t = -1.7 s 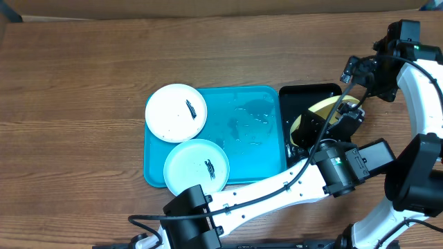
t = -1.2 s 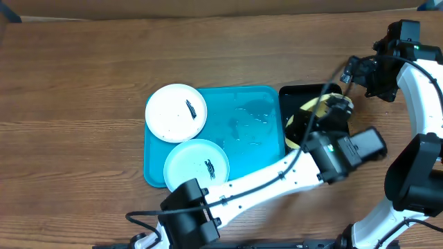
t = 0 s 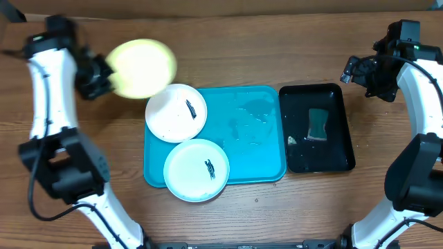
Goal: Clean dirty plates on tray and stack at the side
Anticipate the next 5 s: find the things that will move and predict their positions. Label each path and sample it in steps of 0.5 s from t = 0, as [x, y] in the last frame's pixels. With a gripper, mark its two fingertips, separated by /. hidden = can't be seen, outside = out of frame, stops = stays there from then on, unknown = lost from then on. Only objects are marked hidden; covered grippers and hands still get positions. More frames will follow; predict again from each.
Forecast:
yellow plate: [141, 68] [126, 90] [111, 111] [108, 115] stops
white plate: [176, 113] [176, 113] [176, 113] [176, 113] [176, 113] [176, 113] [176, 113] [177, 113] [187, 112] [211, 114] [232, 116]
robot's left gripper: [108, 91]/[108, 91] [59, 140]/[59, 139] [81, 142]/[91, 131] [104, 120]/[118, 109] [143, 116]/[160, 111] [140, 119]/[150, 116] [144, 123]/[148, 122] [146, 125]/[148, 124] [156, 123]/[156, 123] [181, 120]/[181, 120] [199, 122]/[204, 120]

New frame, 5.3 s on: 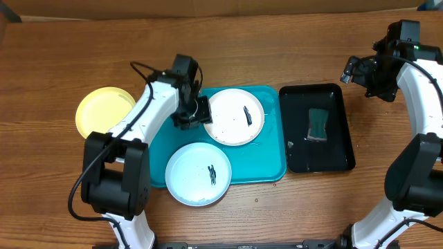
robot's left gripper: [197, 124]/[210, 121] [195, 124]/[209, 120] [208, 132]/[223, 130] [209, 126]/[220, 125] [212, 123]/[212, 123] [211, 123]/[211, 123] [211, 123]/[212, 123] [210, 124]/[212, 123] [207, 123]/[213, 123] [199, 118]/[210, 116] [192, 119]/[201, 117]
robot's right gripper: [342, 78]/[372, 92] [342, 78]/[372, 92] [324, 86]/[347, 101] [298, 108]/[321, 115] [294, 114]/[323, 117] [298, 116]/[323, 118] [306, 118]/[330, 121] [313, 124]/[327, 126] [313, 124]/[326, 126] [318, 126]/[319, 126] [318, 125]/[319, 125]

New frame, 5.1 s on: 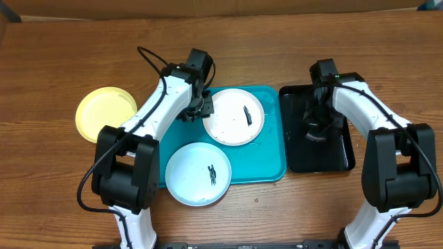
robot's left gripper: [193, 116]/[202, 115] [198, 119]/[205, 118] [198, 122]/[205, 121] [200, 123]/[206, 121] [200, 122]/[203, 121] [200, 122]/[204, 121] [199, 120]/[203, 119] [202, 122]/[202, 122] stops

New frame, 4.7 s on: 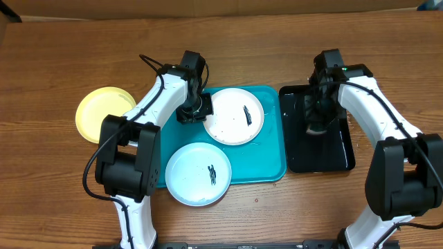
white plate: [233, 116] [234, 116] [235, 115] [236, 114] [239, 113] [239, 113] [244, 114] stops
green sponge: [318, 120] [318, 125] [318, 127] [320, 118] [316, 122] [300, 93] [258, 98] [259, 106] [262, 112] stops
robot's left gripper: [202, 121]/[202, 121] [203, 119]/[203, 119] [203, 118]/[203, 118] [205, 117]/[205, 117] [207, 115]/[207, 115] [209, 115]/[209, 115] [213, 116]/[213, 116] stops
robot's right gripper: [316, 119]/[316, 119] [316, 123]/[316, 123] [317, 127]/[317, 127] [319, 115]/[319, 115] [315, 121]/[316, 121] [299, 92]/[299, 92] [256, 96]/[257, 96] [257, 106]/[257, 106] [261, 112]/[261, 112] [265, 108]/[265, 108] [264, 112]/[265, 112]

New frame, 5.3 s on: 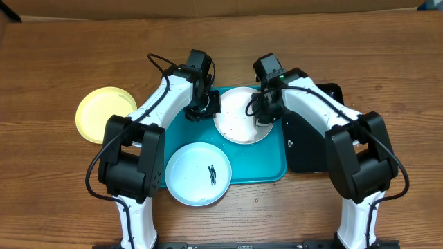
white plate: [243, 116] [242, 116] [243, 115] [243, 115] [243, 115] [244, 115] [245, 115] [246, 116] [244, 119] [237, 116] [236, 104]
green sponge: [264, 113] [261, 113] [239, 113] [270, 117] [301, 121] [326, 124] stops
robot's left gripper: [213, 117]/[213, 117] [212, 117]/[212, 117] [212, 116]/[212, 116] [212, 116]/[213, 116] [212, 116]/[213, 116] [210, 117]/[215, 116] [210, 117]/[215, 116] [214, 120]/[218, 119] [215, 123]/[216, 123] [206, 121]/[207, 121] [205, 107]/[205, 107]
robot's right gripper: [263, 113]/[263, 113] [256, 116]/[257, 116] [240, 112]/[240, 112] [298, 105]/[298, 105] [328, 121]/[328, 121] [320, 118]/[341, 122] [363, 88]/[392, 101] [385, 90]/[417, 108] stops

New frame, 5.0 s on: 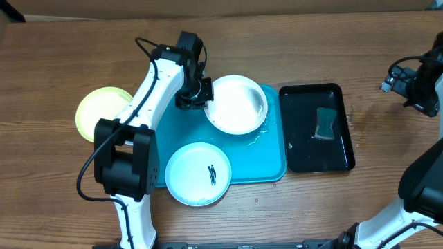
white plate: [236, 104] [243, 95] [280, 102] [292, 100] [299, 97] [307, 96] [320, 96] [324, 92] [326, 91] [322, 85] [307, 79]
robot's left gripper: [205, 107]/[205, 107] [213, 98]/[213, 97] [247, 98]/[247, 98] [265, 95]/[265, 95] [267, 95]/[267, 95] [269, 93]/[269, 93] [299, 94]/[299, 94] [301, 88]/[301, 88] [304, 84]/[305, 85] [298, 77]/[298, 77] [278, 71]/[278, 71]

